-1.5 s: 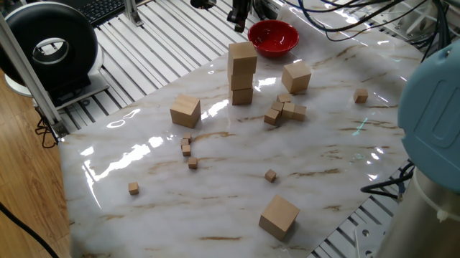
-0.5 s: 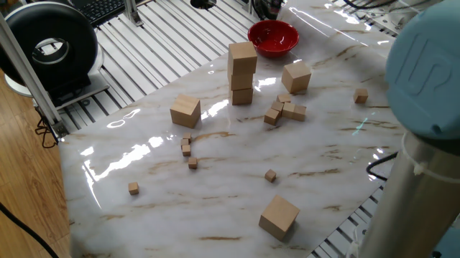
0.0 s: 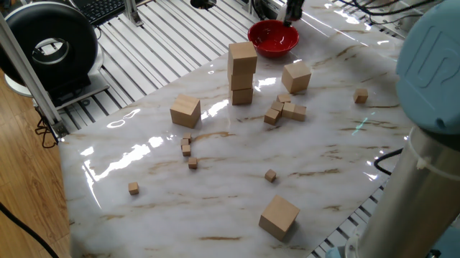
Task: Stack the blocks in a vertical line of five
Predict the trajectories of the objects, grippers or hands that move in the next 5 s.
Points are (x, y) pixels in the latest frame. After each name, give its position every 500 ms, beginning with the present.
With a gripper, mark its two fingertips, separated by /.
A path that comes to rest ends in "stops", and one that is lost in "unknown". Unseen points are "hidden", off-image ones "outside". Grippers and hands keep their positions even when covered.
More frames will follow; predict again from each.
gripper: (285, 30)/(285, 25) (284, 50)/(282, 28) (284, 60)/(278, 38) (296, 66)/(288, 47) (291, 72)/(284, 52) (290, 74)/(283, 55) (292, 75)/(284, 56) (293, 76)/(286, 58) (296, 76)/(288, 58) (296, 81)/(288, 63) (295, 80)/(289, 66)

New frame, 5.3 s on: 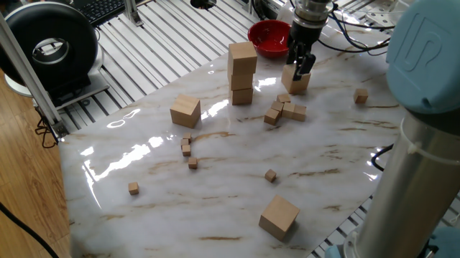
large wooden cube: (296, 77) (297, 76) (301, 68) (298, 53) (285, 26) (270, 14) (258, 9) (259, 5) (262, 1) (256, 1) (241, 12)
gripper: (294, 79)/(290, 68) (294, 75)/(292, 70) (297, 66)/(297, 66) (293, 48)/(293, 48) (283, 22)/(283, 22) (270, 10)/(270, 10) (256, 5)/(256, 5) (254, 4)/(254, 4) outside outside (238, 4)/(238, 4)

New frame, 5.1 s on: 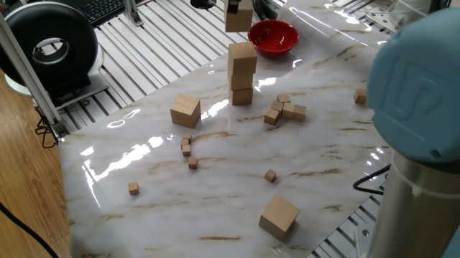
large wooden cube: (238, 14) (236, 19) (240, 27) (249, 35) (254, 39) (255, 38) (249, 36) (243, 34) stops
gripper: (234, 7)/(234, 7) (232, 14)/(232, 14) (237, 24)/(237, 23) (245, 32)/(245, 31) (250, 36)/(250, 36) (249, 33)/(249, 33) (245, 29)/(245, 29) (238, 30)/(238, 29) (238, 31)/(238, 30) stops

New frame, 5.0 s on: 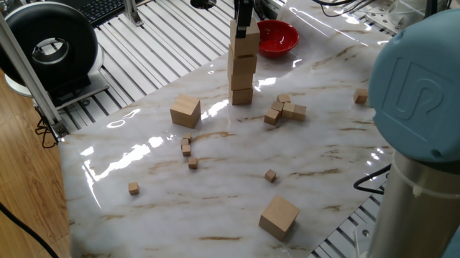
gripper: (239, 33)/(239, 31) (240, 35)/(239, 31) (240, 36)/(239, 30) (239, 37)/(238, 31) (242, 37)/(241, 30) stops

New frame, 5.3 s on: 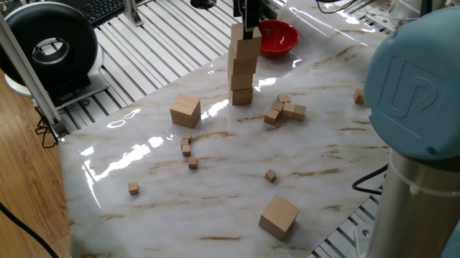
gripper: (247, 39)/(238, 19) (244, 39)/(237, 18) (231, 48)/(227, 24) (231, 65)/(227, 39) (229, 71)/(228, 55) (231, 64)/(231, 63) (228, 68)/(228, 67) (219, 74)/(219, 73) (212, 77)/(212, 76) (206, 80)/(206, 79) (191, 91)/(192, 88)

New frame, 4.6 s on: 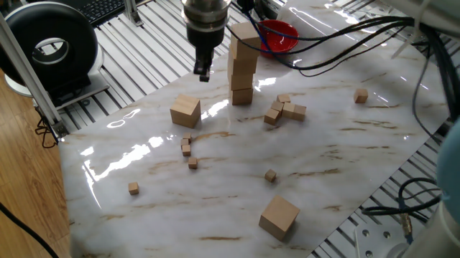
gripper: (206, 81)/(206, 80) (190, 92)/(191, 88) (185, 100)/(189, 88) (183, 108)/(188, 84) (184, 108)/(191, 83) (182, 111)/(191, 87) (180, 114)/(190, 92) (176, 118)/(188, 96) (177, 118)/(189, 99) (180, 116)/(188, 105) (184, 112)/(191, 102)

